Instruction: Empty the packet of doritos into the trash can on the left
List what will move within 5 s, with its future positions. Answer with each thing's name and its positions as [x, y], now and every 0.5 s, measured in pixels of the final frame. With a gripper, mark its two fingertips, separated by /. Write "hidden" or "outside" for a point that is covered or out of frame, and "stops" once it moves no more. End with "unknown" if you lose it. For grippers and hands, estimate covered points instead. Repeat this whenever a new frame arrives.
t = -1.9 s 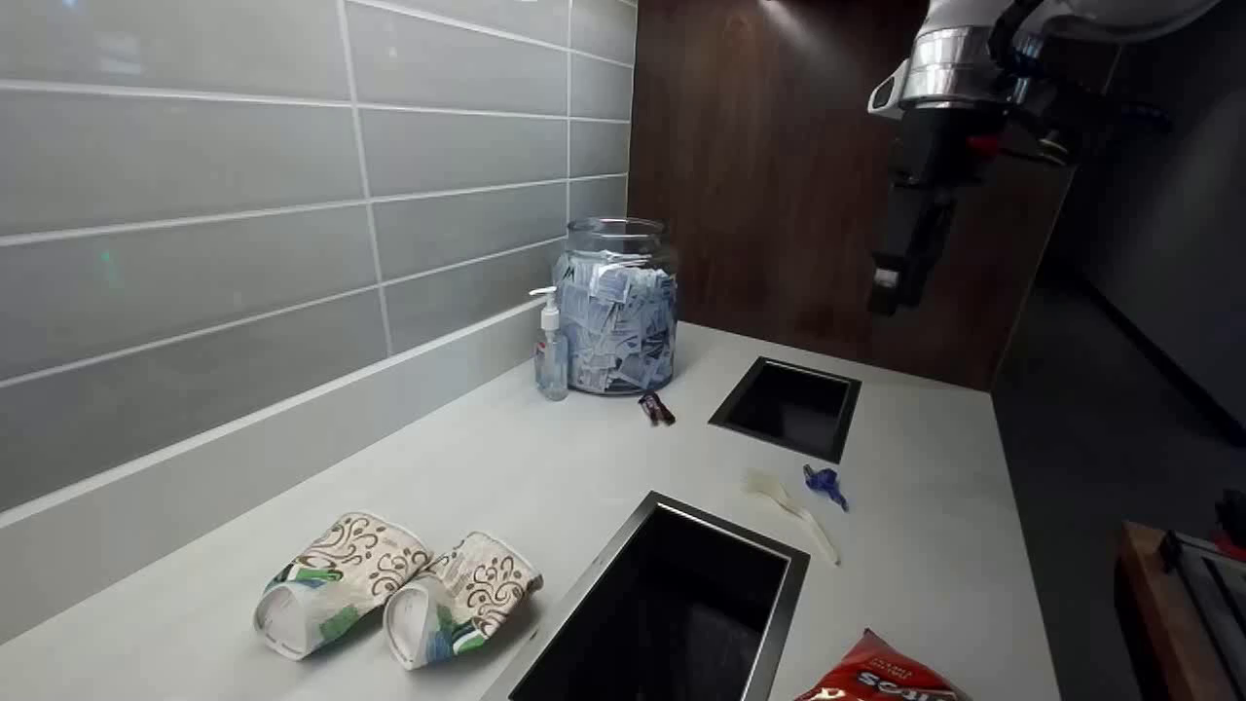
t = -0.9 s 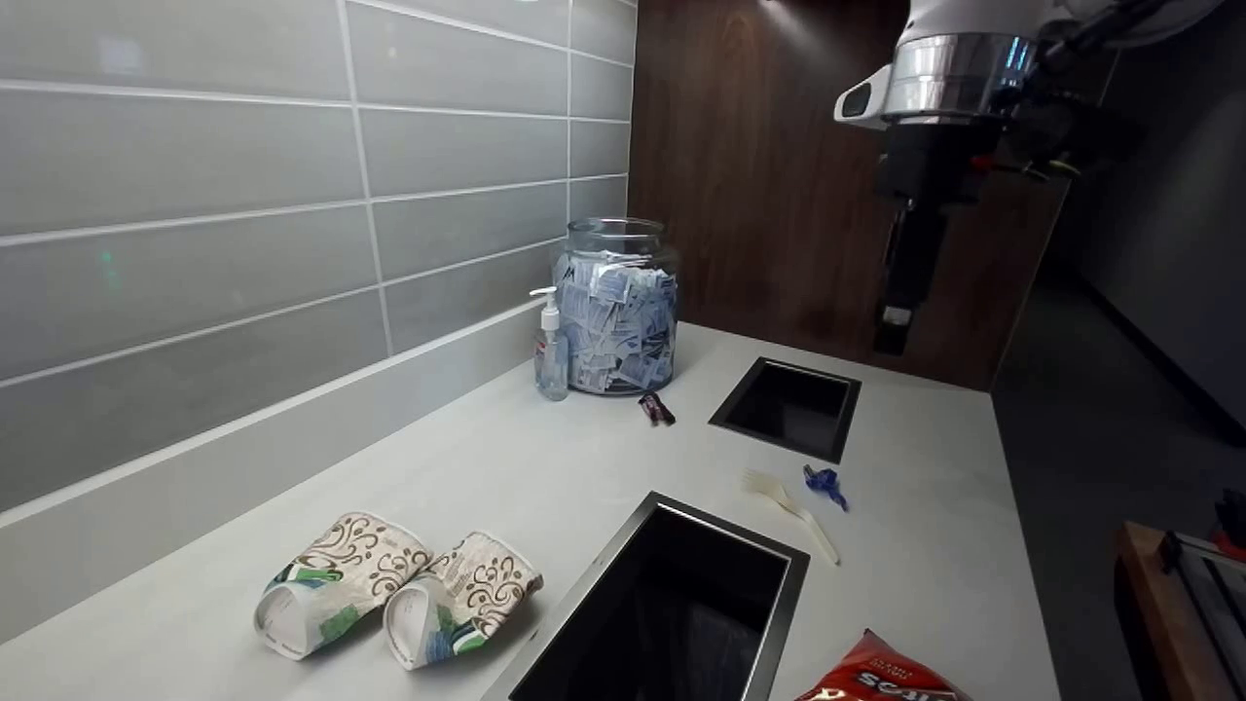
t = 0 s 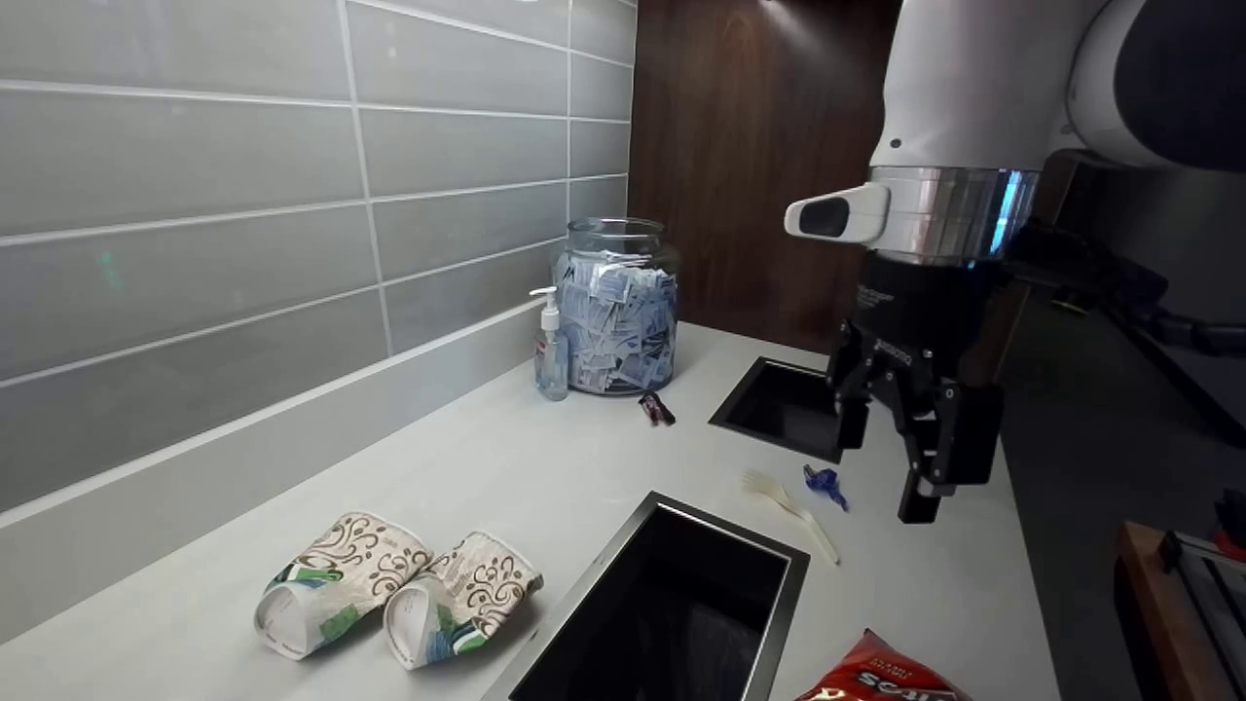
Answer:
red Doritos bag: [880, 689] [880, 689] [880, 689] [880, 689] [880, 689] [880, 689] [880, 690] [884, 692] [886, 683] [864, 647] [852, 588]
gripper: [847, 449]/[911, 517] [841, 453]/[917, 522] [845, 505]/[962, 589] [843, 554]/[973, 644] [852, 602]/[991, 691] [861, 632]/outside [876, 669]/outside [881, 686]/outside [898, 693]/outside [877, 621]/[878, 621] [844, 495]/[845, 496]

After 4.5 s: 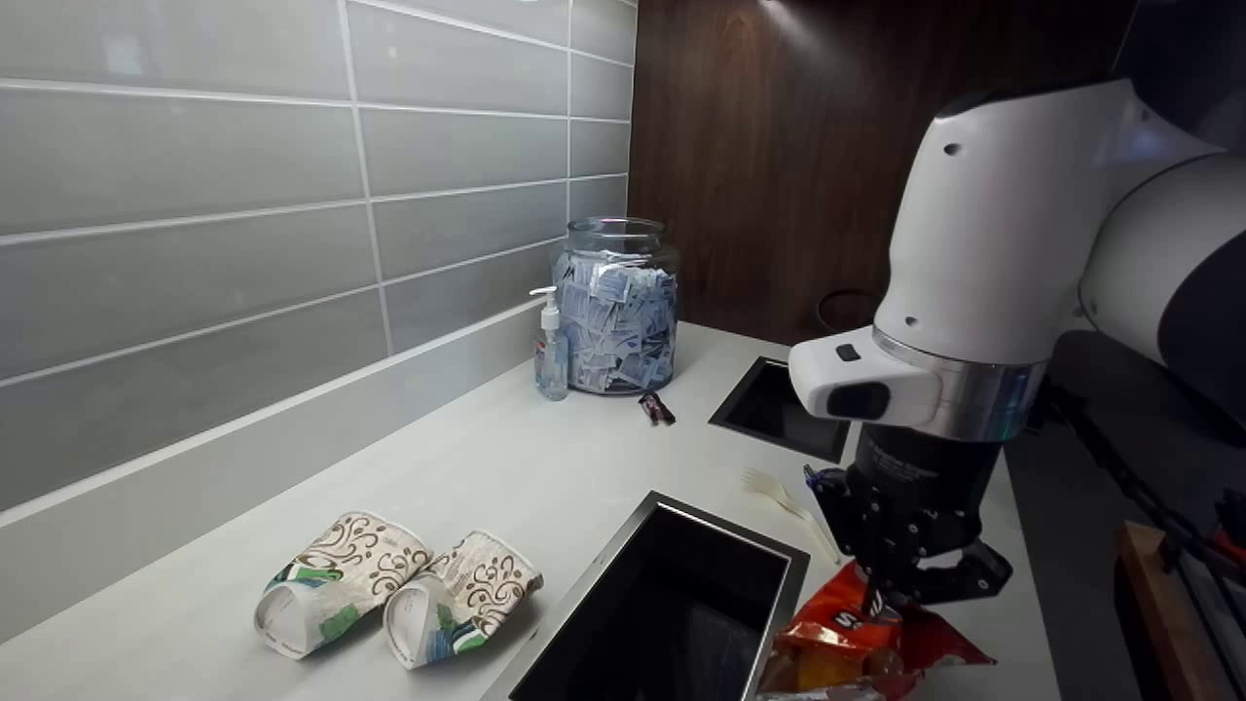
red Doritos bag: [862, 644] [851, 584] [839, 523] [826, 471] [813, 437] [805, 404] [801, 370] [791, 366] [783, 357] [784, 341] [795, 330]
gripper: [874, 612]/[875, 613] [843, 490]/[844, 490] [833, 468]/[834, 469] [839, 436]/[840, 437] [814, 398]/[815, 398] [803, 377]/[804, 377] [793, 363]/[794, 363] [783, 365]/[784, 365] [779, 346]/[780, 346] [775, 342]/[776, 342] [789, 328]/[790, 328]

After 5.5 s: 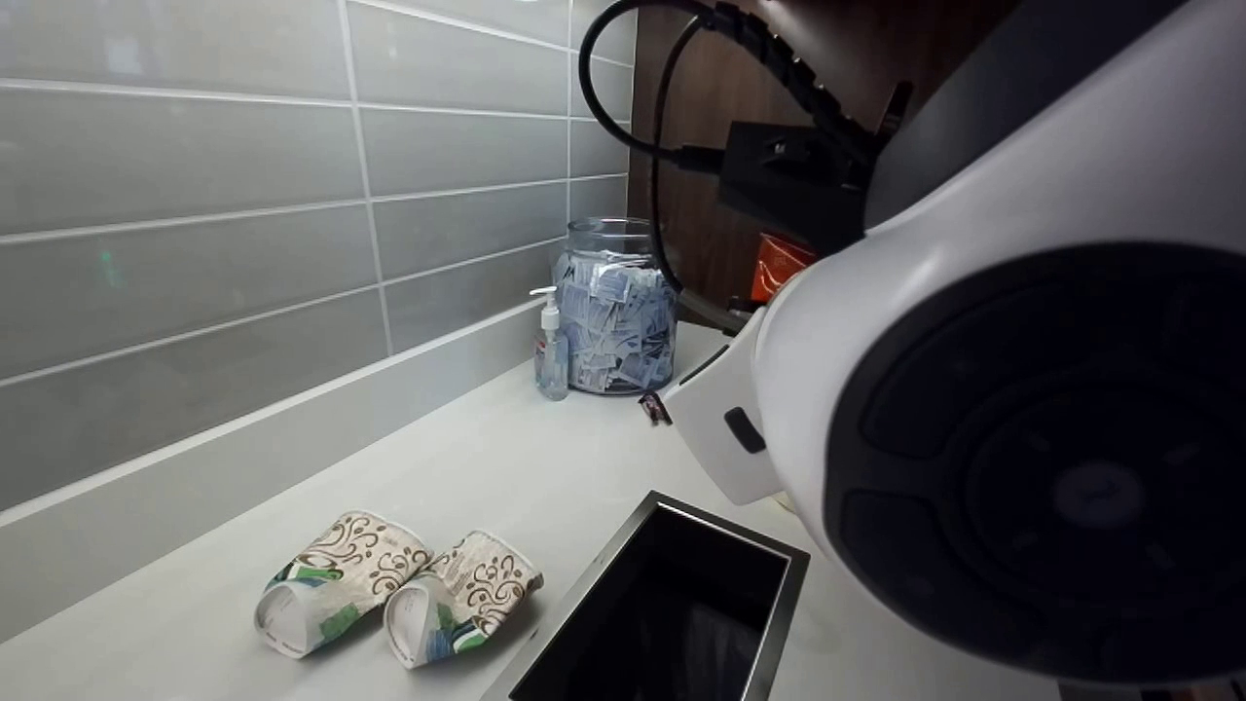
red Doritos bag: [804, 323] [804, 325] [800, 329] [800, 333] [802, 338] [798, 344] [789, 351] [794, 351] [790, 360] stops
gripper: [800, 320]/[801, 321] [799, 322]/[800, 322] [788, 333]/[789, 333] [799, 327]/[800, 328] [800, 332]/[801, 332] [793, 339]/[793, 339] [775, 354]/[776, 355] [789, 347]/[790, 347] [790, 351]/[791, 352] [777, 366]/[778, 366] [790, 354]/[791, 354]

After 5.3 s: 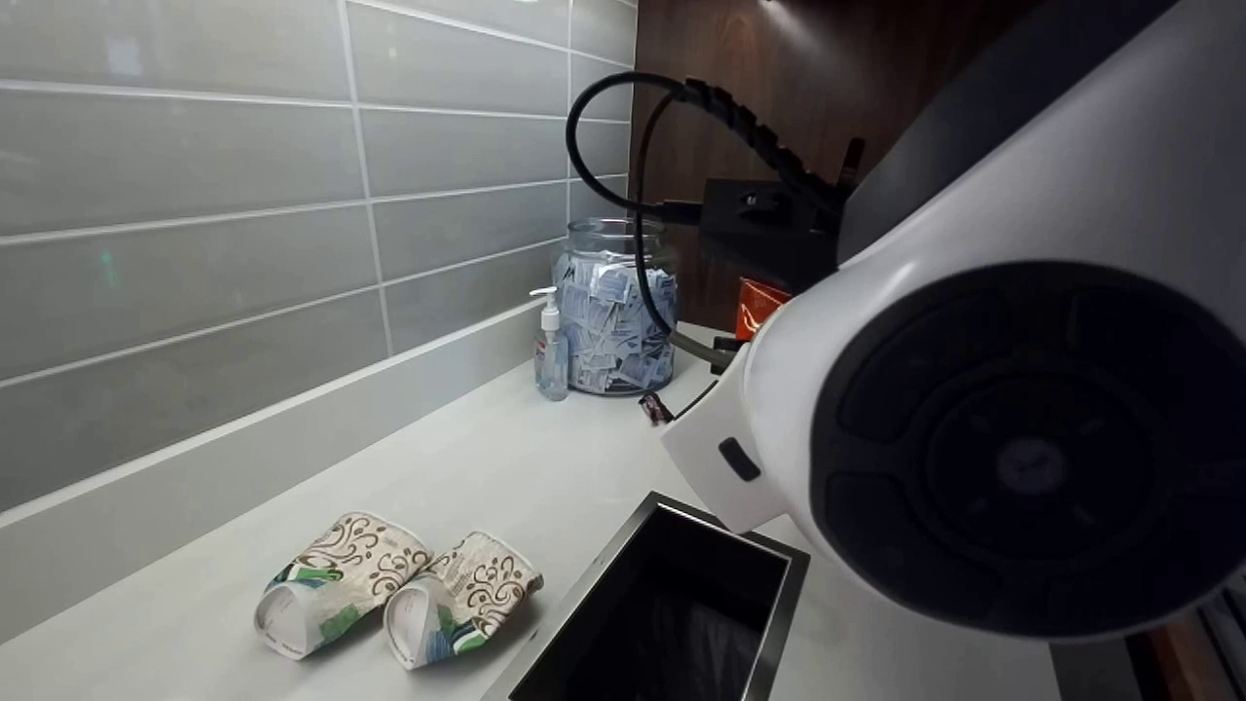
red Doritos bag: [786, 366] [777, 368] [771, 366] [783, 411] [814, 407] [848, 424] [882, 440] [914, 455] [909, 458] [878, 440] [871, 445]
gripper: [782, 358]/[783, 358] [776, 363]/[777, 363] [764, 365]/[765, 365] [783, 367]/[784, 367] [822, 372]/[823, 372] [885, 398]/[887, 398] [913, 413]/[914, 413] [932, 425]/[933, 425] [940, 439]/[941, 439] [885, 417]/[885, 418] [889, 427]/[889, 428]

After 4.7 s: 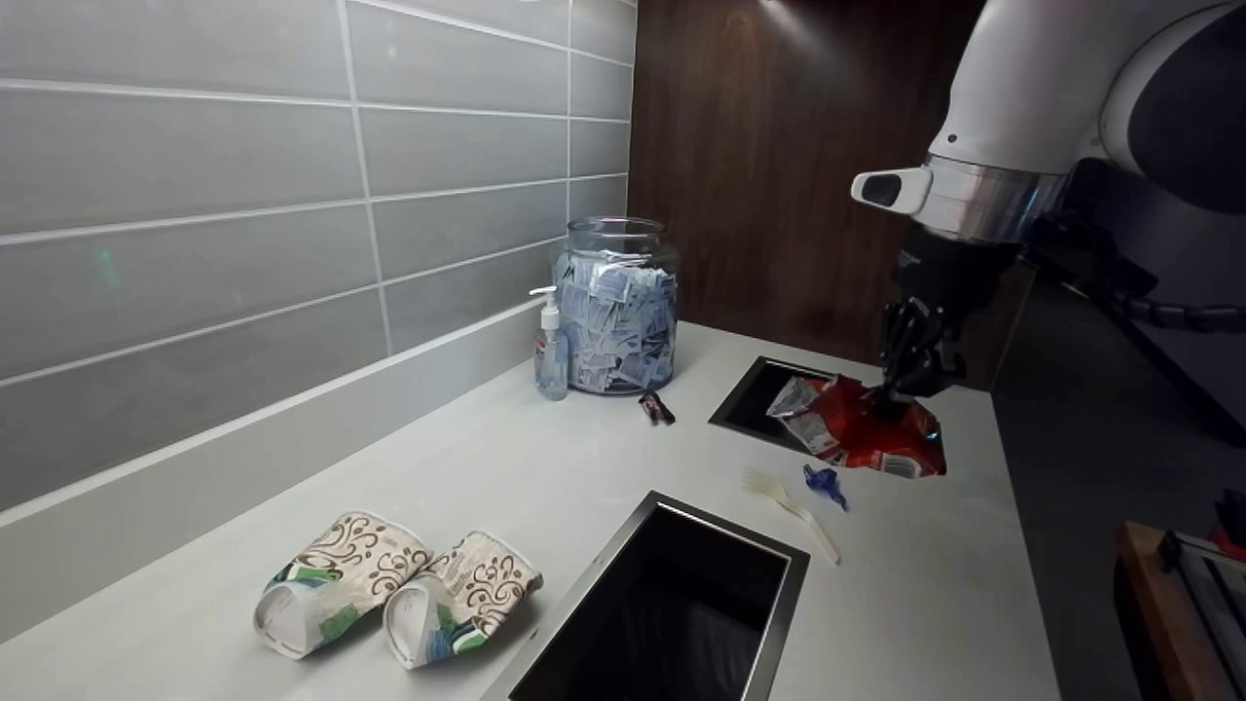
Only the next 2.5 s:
red Doritos bag: [862, 426] [879, 461] [890, 500] [896, 537] stops
gripper: [884, 417]/[884, 417] [898, 447]/[898, 447] [908, 468]/[912, 474] [908, 445]/[928, 483] [944, 398]/[978, 451] [1020, 342]/[1065, 389]

